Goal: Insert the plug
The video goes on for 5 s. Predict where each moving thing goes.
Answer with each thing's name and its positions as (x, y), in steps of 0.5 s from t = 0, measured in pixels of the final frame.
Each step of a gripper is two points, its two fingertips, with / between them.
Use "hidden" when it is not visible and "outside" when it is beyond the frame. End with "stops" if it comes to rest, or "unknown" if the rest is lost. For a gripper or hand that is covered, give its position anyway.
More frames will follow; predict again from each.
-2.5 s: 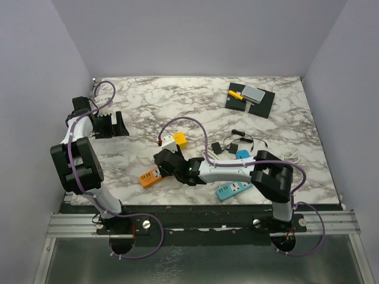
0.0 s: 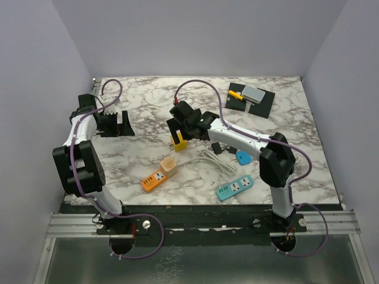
yellow cube plug: (179, 143) (178, 143) (179, 142) (178, 141) (180, 147) (182, 155) (182, 155) (181, 156) (178, 150) (169, 132) (159, 120)
robot's left gripper: (118, 134)/(134, 134) (120, 134)/(136, 134) (120, 133)/(135, 133) (120, 131)/(136, 130) (131, 127)/(146, 128) (131, 126)/(147, 128) (130, 127)/(146, 129) (129, 126)/(145, 128) (130, 123)/(146, 126) (133, 99)/(141, 121) (152, 110)/(150, 135)
robot's right gripper: (177, 139)/(196, 131) (172, 146)/(189, 137) (169, 135)/(182, 129) (175, 124)/(189, 119) (181, 139)/(192, 134) (189, 140)/(206, 134) (186, 156)/(194, 141) (181, 165)/(186, 148) (182, 156)/(186, 146) (168, 132)/(175, 123) (158, 124)/(165, 116)

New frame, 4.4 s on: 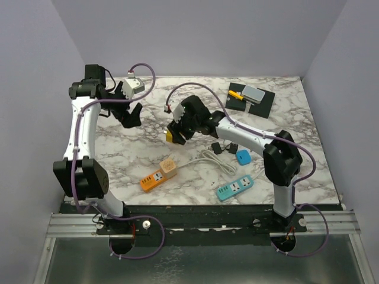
yellow cube plug: (172, 136) (159, 119) (156, 122) (158, 125) (157, 104) (158, 93) (159, 89) (161, 87) (162, 89) (167, 102) (169, 111)
robot's left gripper: (131, 108)/(141, 123) (151, 112)/(151, 137) (155, 109)/(151, 132) (159, 120)/(155, 131) (156, 100)/(154, 108) (155, 91)/(155, 96) (156, 89)/(155, 94) (158, 87)/(157, 91) (157, 85)/(156, 94) (148, 88)/(160, 111) (161, 100)/(168, 126)
robot's right gripper: (174, 141)/(180, 131) (160, 125)/(167, 116) (157, 128)/(164, 121) (157, 131)/(163, 123) (170, 112)/(181, 111) (169, 91)/(170, 98) (162, 86)/(165, 94) (159, 86)/(161, 94) (160, 86)/(161, 91) (169, 101)/(175, 100) (168, 114)/(175, 112)

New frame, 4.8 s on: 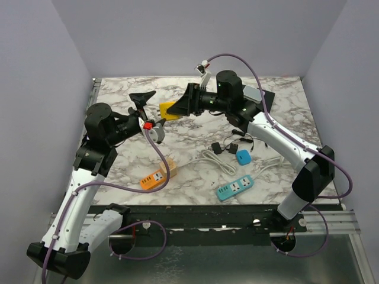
yellow cube plug: (169, 111) (168, 110) (168, 110) (167, 111) (167, 112) (182, 120) (221, 133) (253, 138) (261, 136) (262, 138) (257, 147)
teal power strip: (235, 188) (235, 188) (235, 188) (235, 188) (235, 188) (235, 188) (235, 188) (235, 187) (233, 184) (228, 177) (228, 174)
robot's left gripper: (157, 92)/(166, 118) (165, 104)/(168, 129) (166, 107)/(168, 123) (167, 105)/(170, 122) (167, 106)/(171, 123) (169, 113)/(174, 138) (207, 154)/(204, 176) (230, 175)/(230, 196) (229, 182)/(231, 198) (222, 173)/(225, 183) (214, 170)/(220, 188)
robot's right gripper: (168, 111)/(175, 110) (163, 116)/(170, 113) (159, 119)/(169, 115) (159, 121)/(169, 119) (161, 118)/(174, 115) (172, 122)/(184, 118) (233, 140)/(248, 140) (252, 136)/(267, 138) (261, 136)/(276, 138) (261, 138)/(276, 139) (252, 149)/(267, 149)

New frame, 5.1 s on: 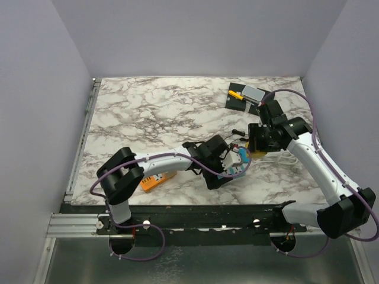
yellow cube plug: (256, 149) (248, 158) (243, 167) (244, 168) (243, 169) (242, 167) (249, 159) (251, 160) (246, 164) (238, 168) (233, 169)
teal power strip: (228, 174) (226, 175) (226, 175) (226, 175) (226, 175) (226, 175) (227, 175) (228, 174) (222, 175) (215, 176) (213, 176)
orange power strip: (157, 179) (157, 179) (156, 179) (156, 177) (155, 170) stops
robot's left gripper: (213, 169)/(218, 187) (182, 150)/(189, 168) (168, 163)/(173, 181) (163, 161)/(164, 179) (167, 151)/(166, 171) (188, 144)/(190, 165) (209, 164)/(213, 183) (215, 169)/(217, 183) (202, 174)/(202, 185) (201, 161)/(203, 182) (182, 132)/(196, 151)
robot's right gripper: (251, 150)/(265, 150) (242, 159)/(255, 158) (238, 168)/(251, 164) (238, 169)/(252, 166) (237, 170)/(251, 167) (236, 167)/(250, 164) (243, 159)/(257, 159) (245, 159)/(259, 160) (240, 167)/(254, 168) (232, 170)/(246, 170) (227, 171)/(241, 170)

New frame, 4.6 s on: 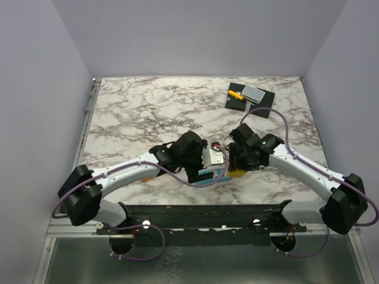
yellow cube plug: (237, 169) (232, 169) (228, 169) (228, 169) stops
robot's left gripper: (201, 157)/(204, 178) (176, 129)/(192, 147) (164, 132)/(182, 146) (162, 132)/(181, 145) (162, 132)/(181, 145) (162, 131)/(181, 144) stops
robot's right gripper: (231, 169)/(245, 169) (226, 170)/(240, 168) (223, 169)/(237, 166) (222, 170)/(236, 167) (223, 170)/(237, 167) (223, 171)/(236, 168) (222, 172)/(236, 169) (223, 172)/(236, 168) (224, 171)/(237, 166) (222, 172)/(236, 167) (222, 172)/(236, 169)

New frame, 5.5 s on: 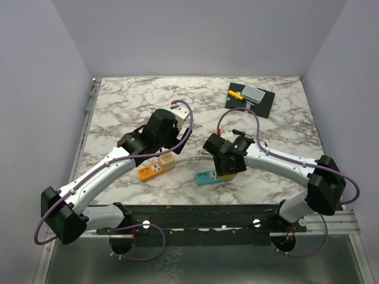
yellow cube plug: (228, 172) (229, 176) (229, 178) (229, 178) (228, 178) (227, 179) (225, 182) stops
teal power strip: (214, 177) (215, 179) (216, 180) (216, 180) (216, 180) (216, 180) (212, 187) stops
robot's left gripper: (163, 129)/(182, 141) (163, 129)/(182, 141) (163, 129)/(182, 141) (163, 129)/(182, 141) (163, 128)/(183, 140) (157, 122)/(177, 133) stops
robot's right gripper: (223, 173)/(237, 170) (224, 175)/(238, 172) (224, 178)/(238, 175) (224, 178)/(237, 175) (223, 180)/(237, 177) (222, 182)/(235, 179) (215, 185)/(236, 181) (215, 185)/(237, 180) (220, 185)/(234, 180) (220, 186)/(234, 182) (221, 188)/(234, 184)

